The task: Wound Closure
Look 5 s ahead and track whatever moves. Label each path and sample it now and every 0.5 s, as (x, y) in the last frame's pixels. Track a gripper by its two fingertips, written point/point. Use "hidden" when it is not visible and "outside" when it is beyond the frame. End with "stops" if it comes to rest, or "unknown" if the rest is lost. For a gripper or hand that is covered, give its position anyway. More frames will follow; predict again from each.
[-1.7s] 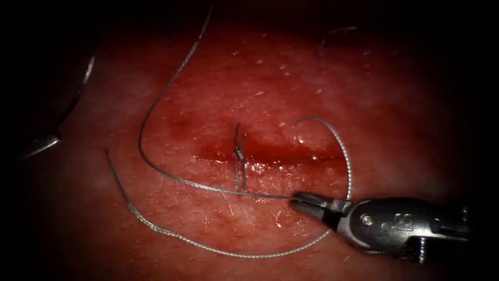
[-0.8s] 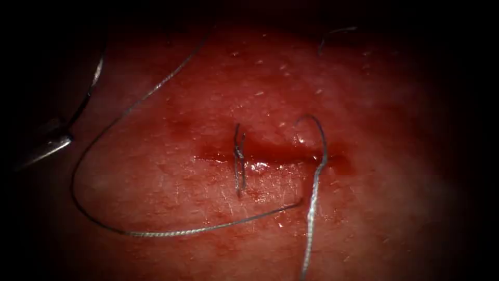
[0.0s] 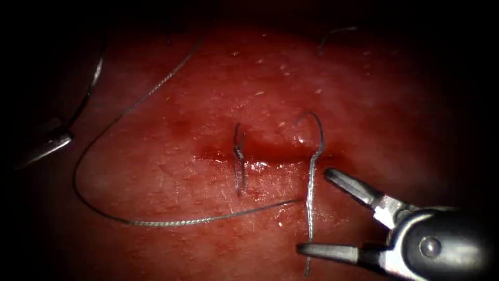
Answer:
curved suture needle: (93, 81) (92, 82) (91, 82) (91, 82) (92, 82) (98, 81) (125, 82) (141, 84) stops
gray suture thread: (199, 164) (204, 164) (209, 166) (196, 165) (182, 169) (172, 176) (168, 175) (165, 175) (169, 152) (172, 140) (172, 140)
left gripper: (62, 121)/(71, 137) (60, 122)/(69, 139) (59, 123)/(69, 140) (59, 123)/(69, 140) (60, 123)/(69, 140) (67, 122)/(75, 139) (96, 131)/(104, 148) (112, 137)/(121, 155) stops
right gripper: (326, 173)/(298, 249) (299, 181)/(278, 243) (290, 189)/(279, 226) (288, 227)/(284, 241) (286, 262)/(283, 270) (354, 210)/(343, 252) (338, 153)/(325, 196) (275, 168)/(271, 181) (286, 169)/(284, 176) (324, 116)/(315, 139) (322, 73)/(301, 118)

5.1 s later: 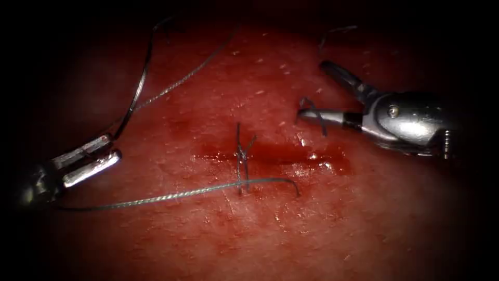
curved suture needle: (140, 84) (143, 85) (143, 85) (140, 78) (136, 70) hidden (64, 91) (64, 92) (63, 92) (65, 89) (68, 86)
gray suture thread: (172, 140) (172, 143) (172, 140) (172, 139) (172, 137) (175, 130) (175, 133) (175, 135) (176, 137) (180, 137) (183, 137)
left gripper: (111, 137)/(120, 155) (115, 138)/(123, 155) (114, 140)/(122, 156) (111, 130)/(119, 146) (108, 119)/(116, 137) outside (51, 183)/(76, 229) outside (75, 162)/(91, 209) (70, 170)/(79, 198) (65, 177)/(67, 187)
right gripper: (321, 65)/(298, 114) (292, 80)/(288, 89) (294, 60)/(292, 68) (303, 46)/(291, 68) (311, 32)/(291, 69) (380, 47)/(364, 94) (385, 54)/(367, 101) (380, 63)/(362, 112) (374, 67)/(357, 116) (381, 72)/(364, 124) (388, 77)/(371, 131)

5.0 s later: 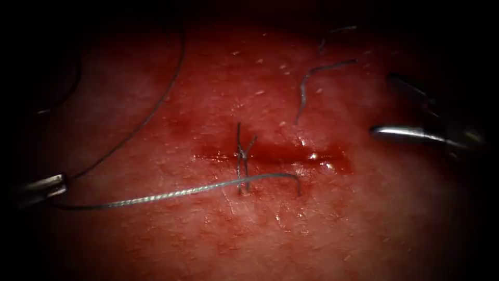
curved suture needle: (68, 86) (76, 80) (75, 82) (74, 81) (75, 81) (76, 82) (80, 79) (83, 76) (80, 78) (76, 78) (75, 81)
gray suture thread: (183, 137) (234, 140) (253, 133) (288, 121) (291, 120) (289, 118) (287, 120) (285, 117) (288, 125) (281, 129) (279, 121)
left gripper: (65, 177)/(67, 187) (157, 175)/(161, 190) (188, 127)/(193, 142) (249, 97)/(255, 110) (262, 123)/(268, 136) (260, 166)/(266, 177) (260, 173)/(266, 186) (274, 145)/(278, 158) (278, 126)/(280, 137) (267, 118)/(267, 129) (263, 151)/(264, 161)
right gripper: (388, 77)/(371, 131) (348, 130)/(345, 140) (274, 161)/(273, 171) (250, 182)/(250, 193) (244, 147)/(238, 176) (245, 88)/(228, 148) (263, 101)/(244, 162) (265, 148)/(253, 207) (242, 166)/(243, 229) (233, 186)/(242, 251) (268, 134)/(268, 202)

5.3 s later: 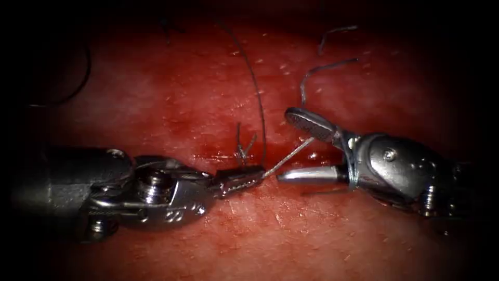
curved suture needle: (73, 83) (83, 76) (87, 74) (86, 75) (84, 76) (82, 80) (81, 87) (81, 95) (83, 97) (85, 98) (86, 100)
gray suture thread: (277, 121) (277, 133) (277, 133) (279, 123) (279, 114) (277, 107) (277, 103) (277, 98) (278, 95) stops
left gripper: (263, 168)/(264, 179) (264, 212)/(268, 223) (246, 207)/(250, 220) (254, 191)/(258, 204) (257, 171)/(260, 184) (252, 139)/(255, 151) (245, 96)/(248, 107) (238, 53)/(241, 62) outside outside outside
right gripper: (286, 114)/(278, 177) (302, 120)/(288, 162) (306, 112)/(293, 151) (320, 102)/(305, 136) (328, 91)/(311, 121) (324, 88)/(308, 113) (316, 96)/(305, 113) (309, 104)/(302, 114) (306, 136)/(300, 144) (305, 174)/(297, 182) (302, 202)/(294, 209)

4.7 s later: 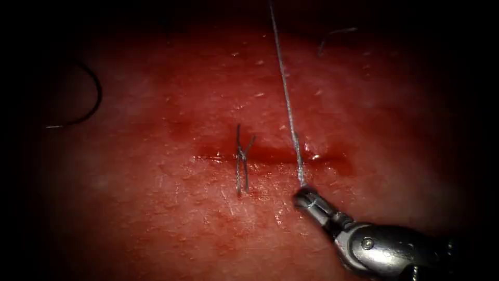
curved suture needle: (86, 98) (87, 101) (86, 100) (89, 101) (90, 99) (90, 95) (89, 90) (89, 87) stops
gray suture thread: (281, 90) (281, 98) (281, 101) (279, 105) (275, 105) (273, 112) (276, 121) (282, 119) (288, 120) (294, 131) (296, 142)
left gripper: outside outside outside outside outside (203, 87)/(205, 99) (225, 124)/(227, 135) (248, 106)/(250, 118) (259, 82)/(260, 92) (262, 82)/(263, 91) (255, 84)/(257, 94)
right gripper: (305, 189)/(296, 197) (300, 210)/(293, 217) (300, 224)/(293, 231) (307, 224)/(296, 241) (329, 213)/(306, 258) (325, 175)/(306, 216) (289, 100)/(286, 110) (271, 71)/(270, 81) (268, 115)/(270, 125) (281, 165)/(299, 185) (300, 193)/(340, 226)

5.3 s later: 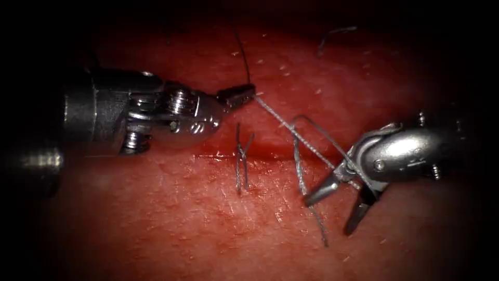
curved suture needle: (89, 84) (87, 82) (86, 80) (102, 70) (97, 75) (109, 76) (114, 76) (113, 70) (114, 71) hidden hidden
gray suture thread: (296, 144) (285, 142) (273, 140) (252, 160) (245, 163) (240, 178) (235, 181) (222, 187) (221, 187) (226, 169) (226, 144)
left gripper: (253, 86)/(256, 96) (237, 116)/(239, 126) (221, 145)/(223, 156) (203, 244)/(207, 256) outside outside outside outside outside outside (234, 37)/(239, 59)
right gripper: (306, 203)/(348, 233) (299, 213)/(323, 232) (291, 224)/(298, 231) (298, 188)/(304, 196) (296, 144)/(301, 152) (298, 133)/(303, 142) (298, 117)/(300, 126) (296, 107)/(298, 116) (345, 75)/(344, 103) (358, 79)/(354, 114) (324, 119)/(318, 148)

